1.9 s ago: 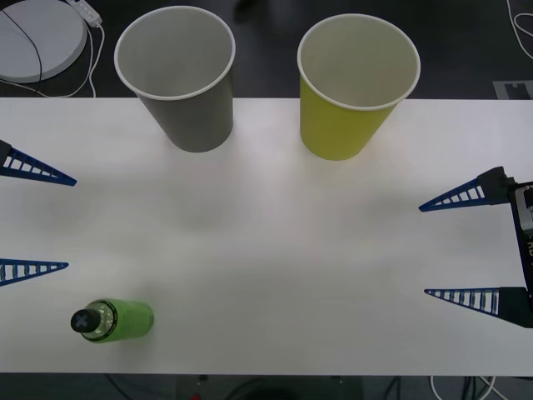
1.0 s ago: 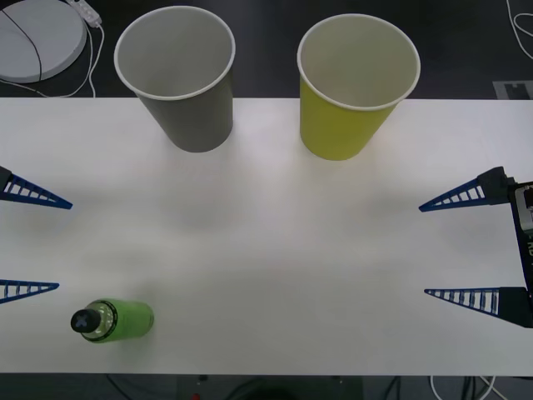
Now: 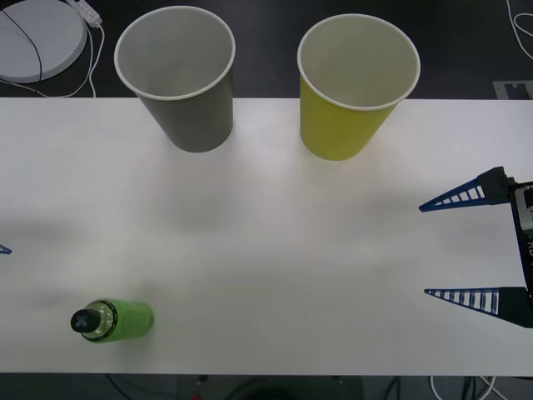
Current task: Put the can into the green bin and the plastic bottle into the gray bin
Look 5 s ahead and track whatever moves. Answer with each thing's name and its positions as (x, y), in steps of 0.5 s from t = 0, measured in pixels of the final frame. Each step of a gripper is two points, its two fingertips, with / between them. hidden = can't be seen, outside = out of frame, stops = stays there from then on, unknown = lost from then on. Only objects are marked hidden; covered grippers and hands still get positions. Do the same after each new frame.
robot's left gripper: outside/(11, 254) outside/(12, 279) (34, 357)/(39, 286) (43, 379)/(47, 305) (59, 370)/(54, 301) (84, 364)/(75, 297) (106, 356)/(93, 292) (118, 349)/(104, 287) (128, 348)/(112, 287) (134, 344)/(117, 284) (137, 326)/(129, 300)

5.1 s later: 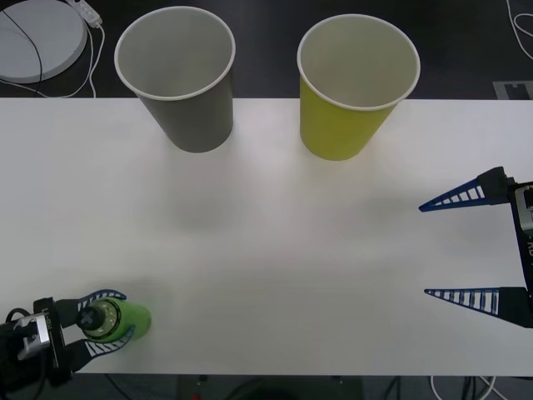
green plastic bottle with black cap: (116, 319) (115, 317) (108, 311) (87, 305) (65, 292) (44, 272) (28, 245) (28, 213) (21, 193) (8, 175) (3, 146)
robot's left gripper: (136, 321)/(131, 304) (137, 319)/(132, 303) (132, 312)/(127, 296) (111, 304)/(107, 288) (93, 286)/(87, 271) (74, 264)/(67, 250) (59, 233)/(50, 221) (57, 199)/(46, 189) (52, 182)/(39, 172) (30, 163)/(17, 152) (20, 132)/(7, 122)

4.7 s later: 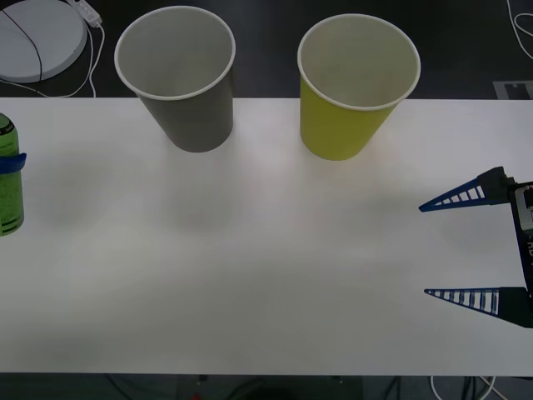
green plastic bottle with black cap: (3, 168) (2, 135) (1, 106) (5, 83) (22, 60) (49, 41) (68, 20) (96, 11) (126, 9) (145, 9) (172, 43)
robot's left gripper: (23, 152)/(10, 142) (17, 118)/(4, 107) (10, 84)/outside (23, 65)/(10, 54) (55, 50)/(44, 39) (83, 36)/(73, 26) outside outside outside outside outside

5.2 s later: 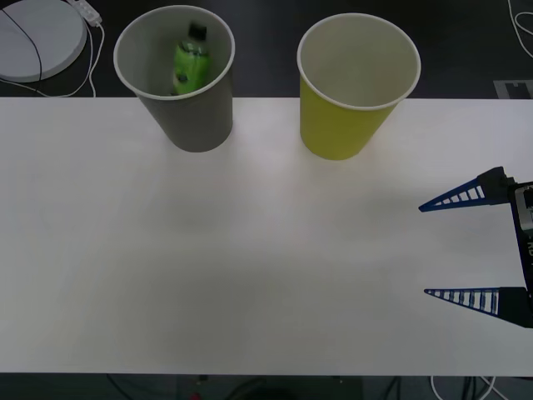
robot's left gripper: outside outside (189, 14)/outside (171, 42)/(137, 6) (157, 69)/(127, 33) (156, 91)/(129, 58) (153, 121)/(130, 81) (142, 158)/(125, 106) (124, 205)/(116, 140) (112, 242)/(111, 168) (101, 274)/(106, 195)

